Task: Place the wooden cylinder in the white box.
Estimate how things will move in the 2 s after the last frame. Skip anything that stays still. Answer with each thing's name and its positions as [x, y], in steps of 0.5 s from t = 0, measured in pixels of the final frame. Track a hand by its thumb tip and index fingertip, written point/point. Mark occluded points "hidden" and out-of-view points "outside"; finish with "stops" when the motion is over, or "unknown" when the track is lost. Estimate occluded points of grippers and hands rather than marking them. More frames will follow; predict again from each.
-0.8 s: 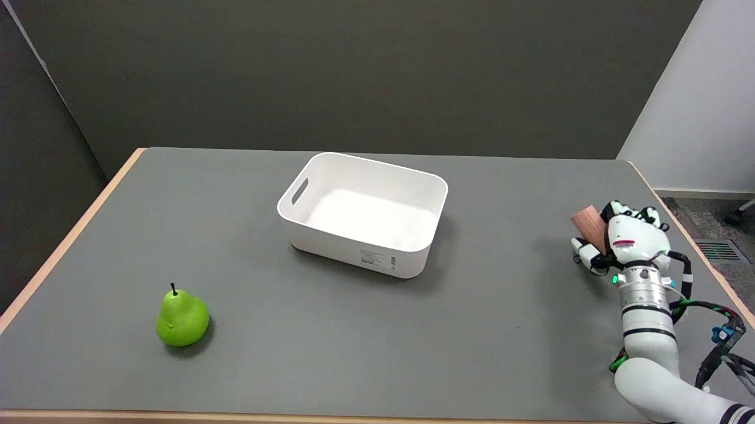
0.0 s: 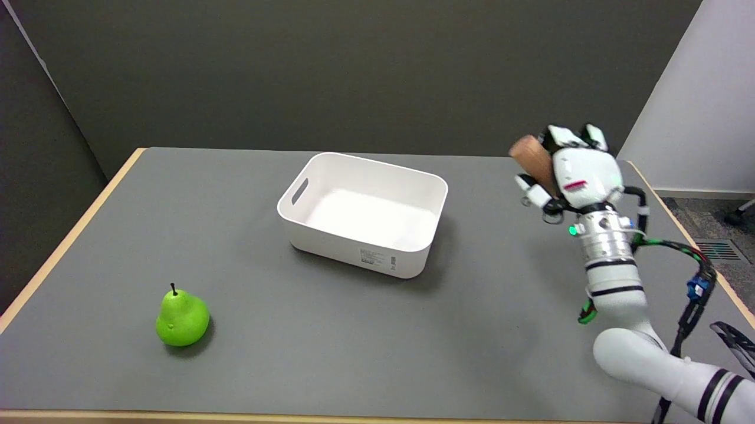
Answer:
wooden cylinder: [539, 165] [440, 128] [386, 153] [366, 180] [370, 212]
white robot hand: [519, 178]/[545, 143] [423, 147]/[438, 104] [373, 172]/[381, 129] [353, 196]/[358, 155] [355, 205]/[356, 172]

